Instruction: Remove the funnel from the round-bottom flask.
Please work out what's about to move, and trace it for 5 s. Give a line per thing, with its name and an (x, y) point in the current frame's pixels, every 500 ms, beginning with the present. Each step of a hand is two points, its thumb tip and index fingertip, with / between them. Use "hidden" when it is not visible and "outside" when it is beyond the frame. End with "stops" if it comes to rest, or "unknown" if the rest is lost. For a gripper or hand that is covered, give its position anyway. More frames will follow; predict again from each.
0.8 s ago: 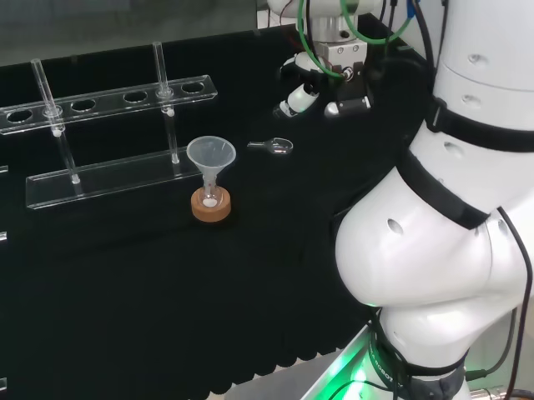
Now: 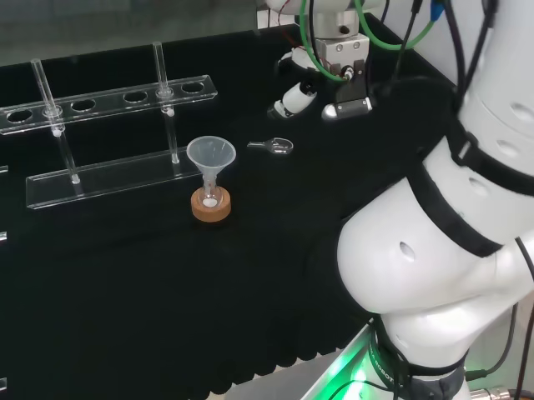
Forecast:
white robot hand: (272, 113)/(278, 70) (248, 131)/(253, 82) (224, 149)/(229, 93) (209, 163)/(211, 104) (199, 170)/(199, 111) (194, 177)/(192, 119) (196, 180)/(192, 122) (197, 181)/(192, 123) (198, 181)/(192, 124) (205, 182)/(199, 127) (202, 187)/(194, 135)

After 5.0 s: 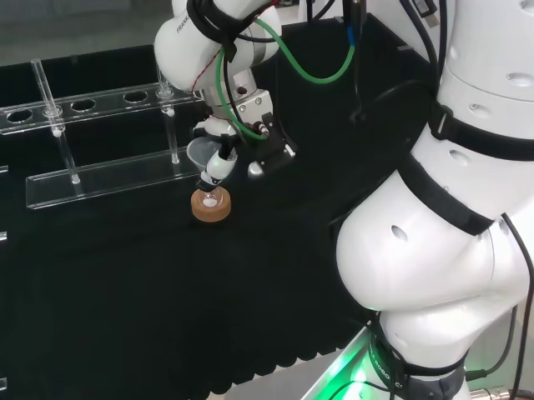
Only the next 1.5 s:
translucent plastic funnel: (210, 158) (207, 153) (204, 147) (203, 144)
white robot hand: (202, 187)/(194, 135) (200, 177)/(195, 133) (198, 168)/(195, 131) (197, 162)/(195, 130)

